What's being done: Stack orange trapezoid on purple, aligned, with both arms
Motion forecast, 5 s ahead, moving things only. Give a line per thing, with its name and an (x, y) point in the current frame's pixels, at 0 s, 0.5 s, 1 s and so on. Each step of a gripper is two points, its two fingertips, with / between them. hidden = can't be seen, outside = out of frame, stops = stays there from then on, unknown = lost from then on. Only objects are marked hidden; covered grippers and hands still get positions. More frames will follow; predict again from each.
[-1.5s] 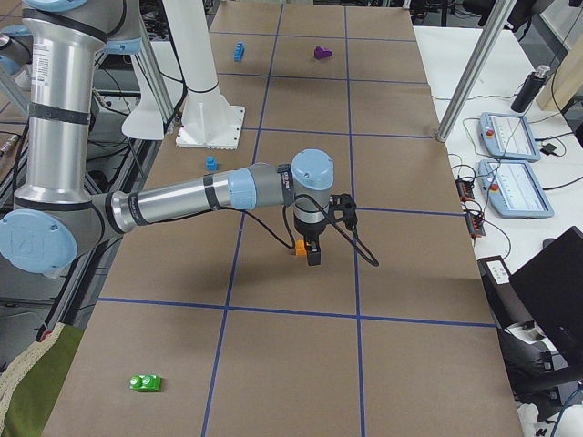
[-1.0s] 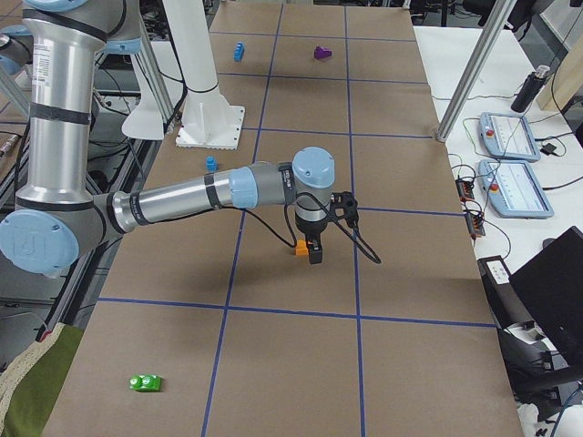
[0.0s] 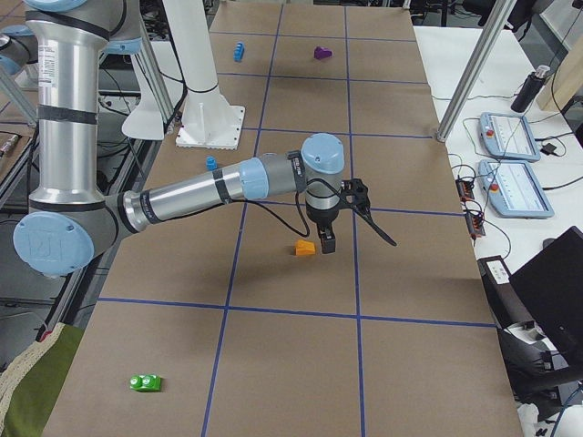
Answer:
purple trapezoid block: (322, 53) (322, 53) (322, 53) (322, 53) (322, 53) (324, 53) (327, 53) (326, 67) (323, 88) (320, 109) (316, 119)
robot's left gripper: outside (331, 20)/(333, 28) (319, 36)/(321, 46) (316, 45)/(319, 54) (316, 48)/(318, 56) (318, 53)/(319, 56) (319, 52)/(320, 56) (327, 64)/(328, 67) (322, 89)/(321, 93) (315, 108)/(314, 113) (309, 120)/(308, 125)

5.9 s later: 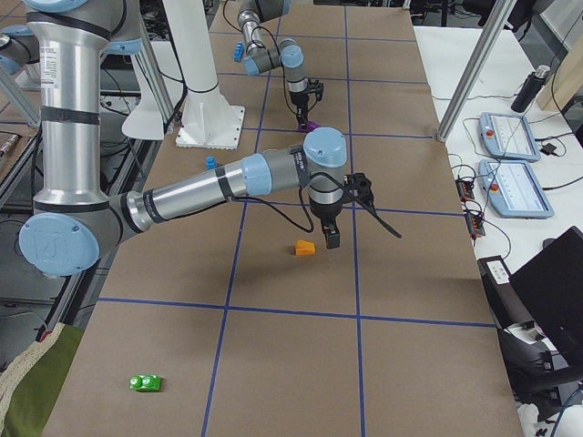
robot's left gripper: (304, 125)/(303, 129) (304, 128)/(303, 133) (304, 128)/(303, 133) (305, 128)/(304, 133) (305, 128)/(304, 133) (305, 127)/(303, 134) (308, 117)/(305, 129) (312, 70)/(305, 80) (332, 20)/(323, 29) outside/(329, 0) outside
robot's right gripper: (322, 218)/(331, 246) (322, 219)/(331, 246) (322, 219)/(330, 247) (322, 219)/(330, 247) (321, 220)/(330, 247) (321, 220)/(329, 247) (321, 220)/(329, 248) (322, 216)/(327, 244) (319, 207)/(323, 234) (316, 215)/(319, 239) (310, 224)/(313, 247)

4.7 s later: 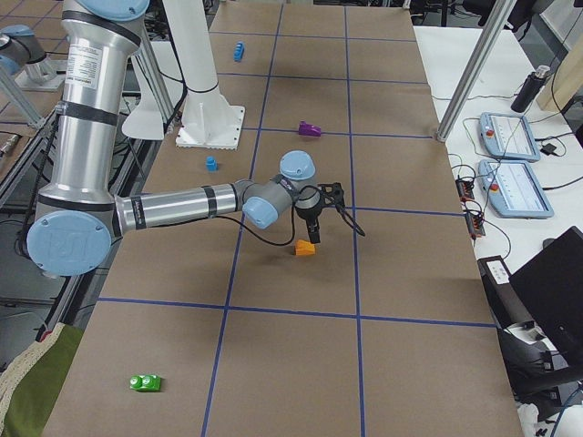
orange trapezoid block: (305, 249) (305, 249) (305, 249) (305, 249) (305, 249) (305, 248) (315, 221) (325, 193) (327, 156) (321, 128) (315, 120)
robot's right gripper: (314, 217)/(317, 241) (308, 227)/(310, 250) (305, 232)/(307, 253) (304, 234)/(306, 252) (303, 239)/(305, 254) (303, 243)/(304, 255) (305, 240)/(307, 248) (320, 200)/(322, 208) (326, 149)/(327, 156) (320, 117)/(320, 123) (315, 113)/(314, 119)

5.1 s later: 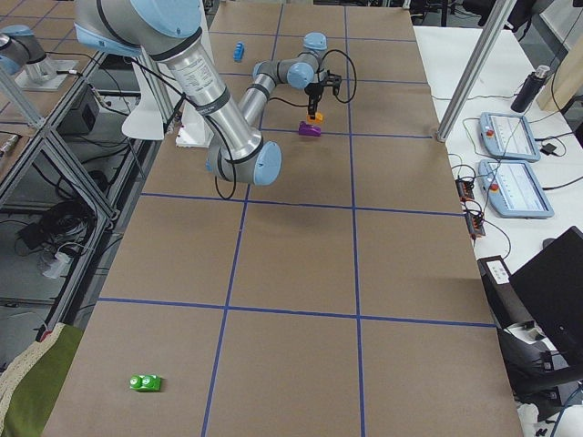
robot's right gripper: (313, 114)/(312, 119) (305, 116)/(304, 121) (306, 118)/(305, 123) (305, 119)/(305, 124) (305, 120)/(305, 125) (302, 121)/(302, 126) (304, 121)/(304, 126) (304, 115)/(303, 127) stops

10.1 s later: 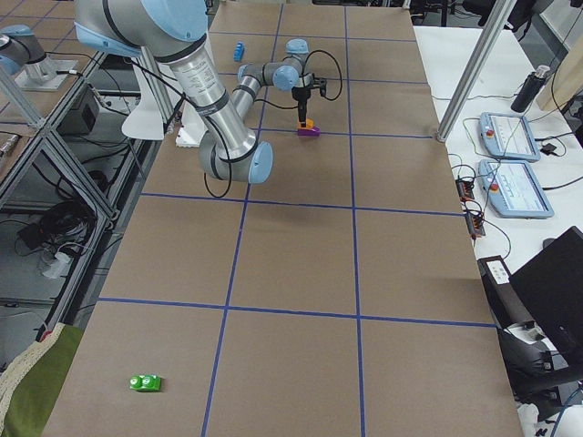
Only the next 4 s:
black water bottle: (529, 89) (529, 89) (529, 89) (530, 90) (532, 92) (544, 88) (576, 71) (579, 54) (580, 36)
robot's left gripper: outside/(312, 5) outside/(312, 4) outside/(312, 4) outside/(312, 5) outside/(309, 5) outside/(305, 5) outside/(303, 5) stops

